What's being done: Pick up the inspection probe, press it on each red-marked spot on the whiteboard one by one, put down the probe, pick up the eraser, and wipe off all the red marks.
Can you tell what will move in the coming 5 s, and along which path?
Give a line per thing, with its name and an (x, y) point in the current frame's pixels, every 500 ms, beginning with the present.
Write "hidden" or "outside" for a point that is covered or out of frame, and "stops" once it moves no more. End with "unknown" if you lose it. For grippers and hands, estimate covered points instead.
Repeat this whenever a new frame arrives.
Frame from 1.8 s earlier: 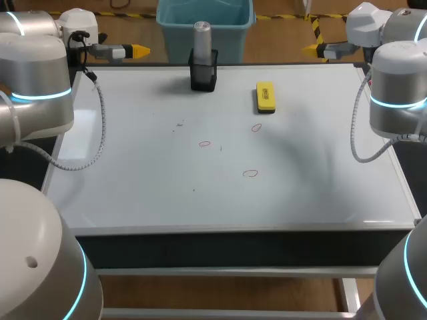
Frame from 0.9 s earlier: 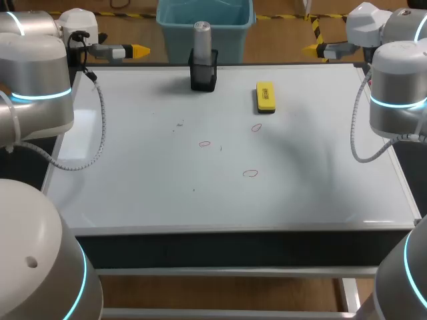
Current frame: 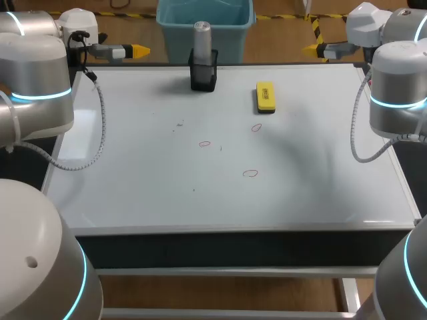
robot's left gripper: (125, 42) (125, 42) (125, 42) (125, 42) (131, 41) (146, 35) (159, 30) (181, 29) (192, 32) (202, 37) (208, 36)

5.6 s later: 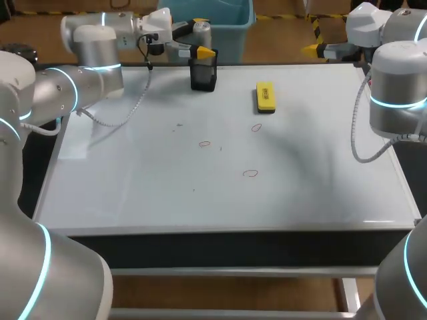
silver cylindrical inspection probe: (203, 54) (203, 54) (204, 51) (203, 42) (203, 34) (198, 30) (191, 30) (184, 29) (173, 40) (162, 53) (155, 60)
robot's left gripper: (212, 35) (212, 36) (213, 37) (213, 36) (213, 24) (213, 9) (209, 4) (197, 13) (182, 32) (171, 42) (165, 44)

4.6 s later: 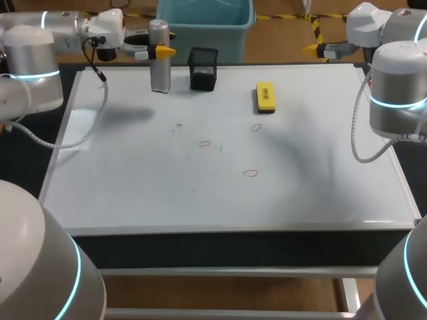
silver cylindrical inspection probe: (159, 56) (154, 62) (155, 64) (154, 67) (148, 72) (136, 77) (127, 79) stops
robot's left gripper: (170, 42) (163, 46) (162, 47) (162, 48) (154, 56) (138, 62) (133, 62) stops
robot's right gripper: (324, 35) (324, 35) (324, 35) (324, 35) (324, 35) (324, 35) (324, 35) (306, 37) (290, 49) (282, 60) (281, 62)

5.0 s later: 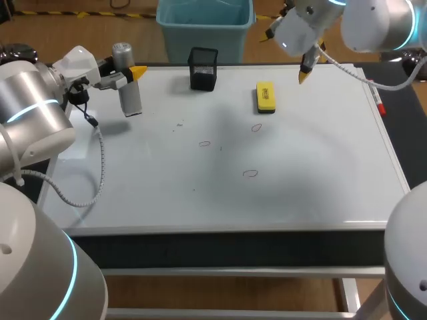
yellow whiteboard eraser: (266, 97) (266, 97) (266, 97) (266, 97) (266, 97) (266, 97) (266, 97) (266, 97) (269, 96) (289, 80) (323, 79)
robot's right gripper: (281, 62) (278, 65) (275, 74) (275, 84) (270, 93) (267, 94) (267, 95) (268, 94) (270, 92) (290, 76) (326, 75)

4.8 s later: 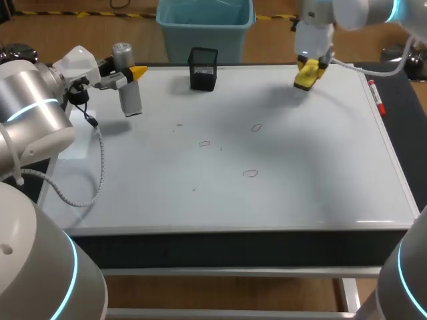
silver cylindrical inspection probe: (127, 79) (127, 79) (127, 79) (127, 79) (127, 79) (135, 77) (157, 77) (182, 86) (201, 94) (203, 101) (203, 107)
yellow whiteboard eraser: (309, 74) (344, 86) (351, 95) (352, 102) stops
robot's left gripper: (133, 62) (133, 62) (133, 62) (133, 62) (133, 62) (136, 61) (170, 59) (201, 70) (211, 80) (214, 86) (213, 93)
robot's right gripper: (311, 72) (347, 84) (367, 93) (355, 101) stops

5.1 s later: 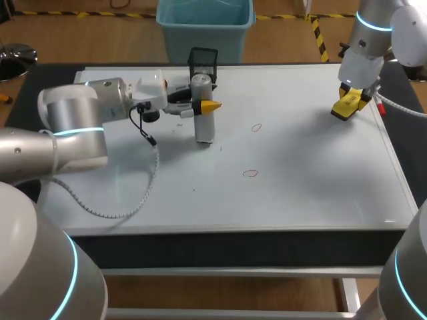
silver cylindrical inspection probe: (203, 108) (202, 110) (201, 109) (198, 100) (181, 91) (151, 86) (132, 87) (126, 85) stops
yellow whiteboard eraser: (349, 104) (349, 104) (349, 104) (349, 104) (349, 104) (349, 104) (349, 104) (349, 104) (330, 111) (298, 141) (258, 155)
robot's left gripper: (213, 94) (212, 98) (212, 99) (211, 86) (192, 80) (157, 72) (137, 73) (132, 69) stops
robot's right gripper: (353, 102) (353, 102) (353, 102) (353, 102) (353, 102) (353, 102) (353, 102) (353, 102) (332, 110) (297, 139) (256, 151)

